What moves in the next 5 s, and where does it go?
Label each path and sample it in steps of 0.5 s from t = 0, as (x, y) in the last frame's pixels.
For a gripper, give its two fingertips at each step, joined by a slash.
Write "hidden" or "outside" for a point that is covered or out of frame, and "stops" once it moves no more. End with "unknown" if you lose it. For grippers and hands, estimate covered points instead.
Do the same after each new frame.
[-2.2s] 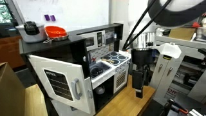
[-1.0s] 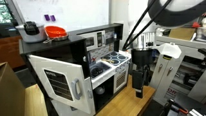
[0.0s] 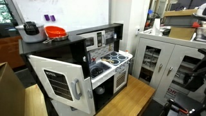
gripper: (187, 88)/outside (186, 89)/outside (186, 89)/outside (186, 89)/outside (176, 59)/(178, 68) (182, 50)/(185, 54) (180, 50)/(183, 54) (179, 50)/(183, 54) (164, 54)/(166, 59) (145, 51)/(144, 56) (139, 50)/(137, 55)

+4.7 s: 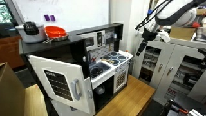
gripper: (140, 50)/(138, 55) (139, 51)/(137, 55) (129, 57)/(126, 61) (120, 55)/(116, 59) (119, 55)/(116, 59) (118, 57)/(114, 61) (114, 56)/(111, 60) (114, 58)/(111, 62) (113, 60)/(110, 64) (115, 59)/(112, 62) (114, 60)/(111, 64)

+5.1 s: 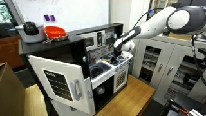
wooden spatula: (108, 61) (108, 61) (109, 60) (110, 60) (115, 56) (120, 53) (121, 53) (121, 51) (121, 48) (120, 45) (116, 42)
gripper: (114, 60)/(111, 64) (113, 60)/(110, 62) (112, 61)/(111, 61) (113, 61)/(112, 61) (119, 59)/(118, 59) (124, 53)/(123, 54) (125, 54)/(124, 54) (125, 53)/(124, 54) (127, 51)/(126, 52) (125, 46)/(124, 46) (121, 43)/(120, 44)

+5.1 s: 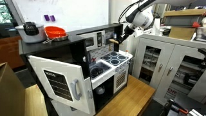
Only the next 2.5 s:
wooden spatula: (115, 42) (113, 41) (112, 41) stops
gripper: (121, 43)/(120, 43) (117, 42)/(116, 42) (115, 42)/(114, 42) (114, 42)/(113, 42) (115, 41)/(110, 42) (121, 38)/(115, 39)

